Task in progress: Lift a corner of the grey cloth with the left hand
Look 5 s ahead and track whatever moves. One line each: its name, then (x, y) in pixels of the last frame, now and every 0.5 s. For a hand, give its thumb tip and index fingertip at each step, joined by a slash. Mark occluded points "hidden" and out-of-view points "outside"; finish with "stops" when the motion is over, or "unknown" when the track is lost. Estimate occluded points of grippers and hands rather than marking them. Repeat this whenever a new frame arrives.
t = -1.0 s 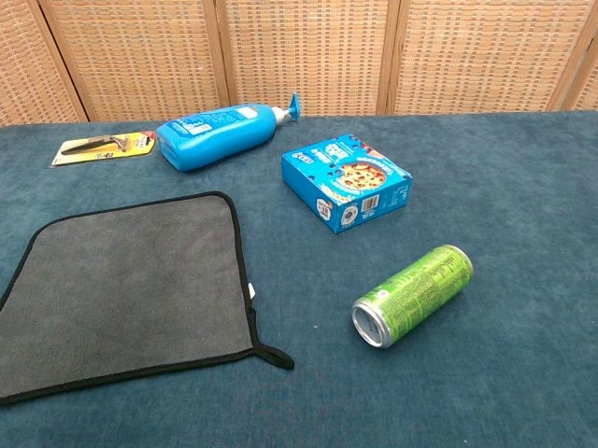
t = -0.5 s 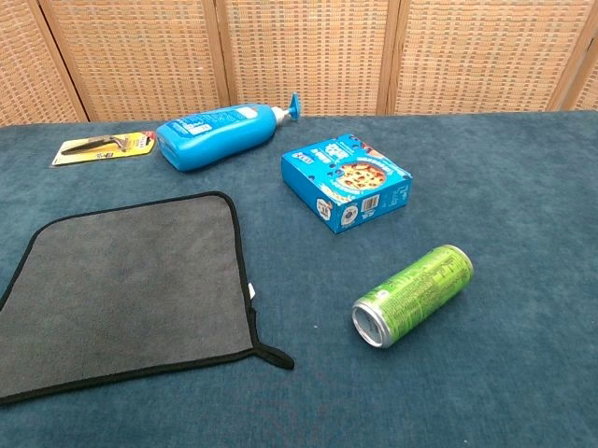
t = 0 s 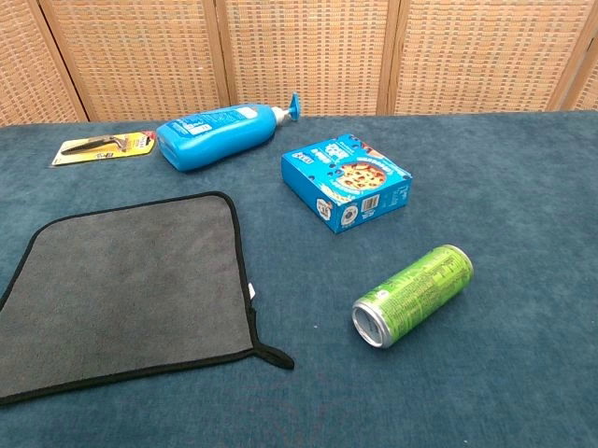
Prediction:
left robot hand: outside outside outside outside outside (0, 371)/(16, 323) (0, 374)/(25, 326) (0, 375)/(29, 333) (0, 374)/(16, 348) (0, 366)/(0, 357) (6, 338)/(7, 330)

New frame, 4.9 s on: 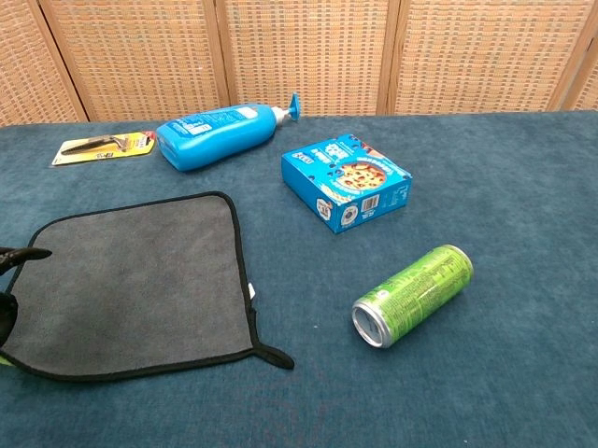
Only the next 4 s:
grey and green cloth: (126, 289) (133, 282) (150, 273) (162, 263) (167, 259) stops
left robot hand: (0, 354)/(0, 346) (32, 277)/(34, 267) (110, 223)/(114, 213) (157, 196)/(162, 185) (180, 191)/(186, 178) (191, 186)/(215, 157) (184, 172)/(216, 117) (79, 184)/(119, 107) outside

